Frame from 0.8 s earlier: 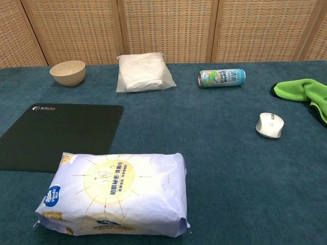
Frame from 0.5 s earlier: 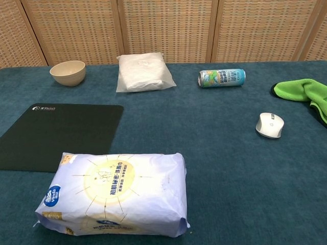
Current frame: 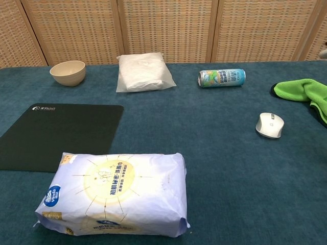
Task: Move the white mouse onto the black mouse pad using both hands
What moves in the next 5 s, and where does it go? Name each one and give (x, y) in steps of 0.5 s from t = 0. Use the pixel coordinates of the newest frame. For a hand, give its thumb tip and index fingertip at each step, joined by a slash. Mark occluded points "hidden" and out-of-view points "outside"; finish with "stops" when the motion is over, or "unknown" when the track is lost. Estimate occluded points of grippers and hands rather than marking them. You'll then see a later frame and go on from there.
white computer mouse: (270, 126) (270, 126) (270, 126) (272, 126) (237, 120) (177, 131) (151, 143) stops
left robot hand: outside outside outside outside outside outside outside outside outside (26, 94)/(54, 47) (88, 130)/(153, 96)
right robot hand: (326, 89)/(320, 55) (303, 119)/(273, 91) (290, 135)/(252, 112) (286, 136)/(257, 118) (250, 127)/(224, 113) (190, 136)/(163, 127) (168, 141)/(126, 132) (183, 125)/(126, 107) (239, 81)/(190, 38) outside outside

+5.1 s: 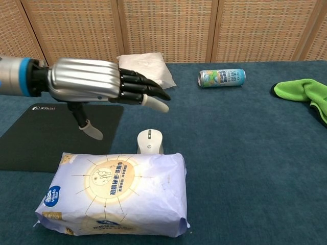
white computer mouse: (150, 143) (150, 143) (150, 143) (145, 141) (114, 125) (71, 121) (53, 128) (54, 134) (55, 137) stops
left robot hand: (101, 137)/(167, 110) (123, 150)/(184, 136) (127, 154)/(188, 146) (128, 148)/(164, 148) (100, 132)/(128, 133) (55, 129)/(85, 129) (36, 136)/(67, 136) (36, 142)/(70, 142) (40, 123)/(83, 113) (13, 82)/(38, 45) outside

